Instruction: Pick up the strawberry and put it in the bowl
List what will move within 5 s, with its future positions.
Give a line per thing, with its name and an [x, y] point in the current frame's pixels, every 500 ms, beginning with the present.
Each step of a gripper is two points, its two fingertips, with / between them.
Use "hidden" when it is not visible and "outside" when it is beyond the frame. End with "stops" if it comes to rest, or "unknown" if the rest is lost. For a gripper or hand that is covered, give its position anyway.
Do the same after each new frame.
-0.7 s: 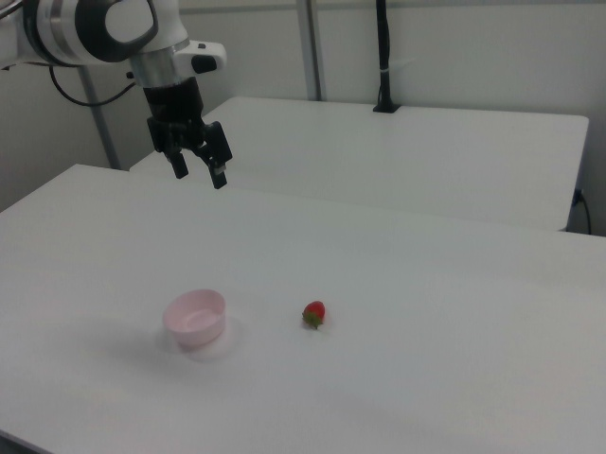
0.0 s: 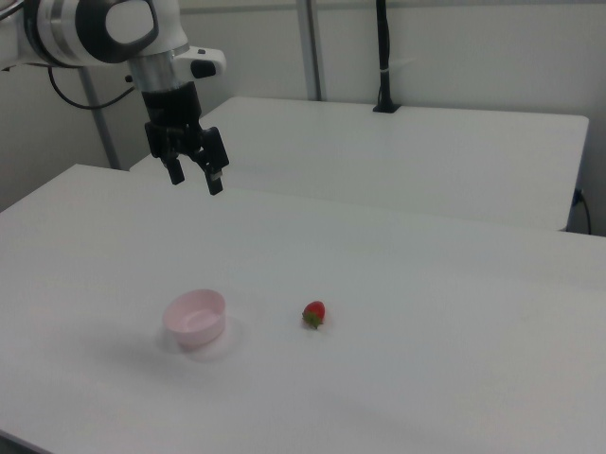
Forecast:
red strawberry: [313, 314] [313, 314] [313, 314] [313, 314] [313, 314] [313, 313] [313, 311] [313, 309] [276, 306] [224, 302] [198, 304]
gripper: [216, 193]/[181, 184] [217, 193]/[182, 184] [218, 194]/[183, 185] [243, 198]/[203, 191] [311, 245]/[268, 239] [341, 301]/[299, 293] [336, 316]/[304, 309] [324, 316]/[305, 313] [299, 292]/[279, 289] [229, 293]/[207, 292] [208, 308]/[187, 307]

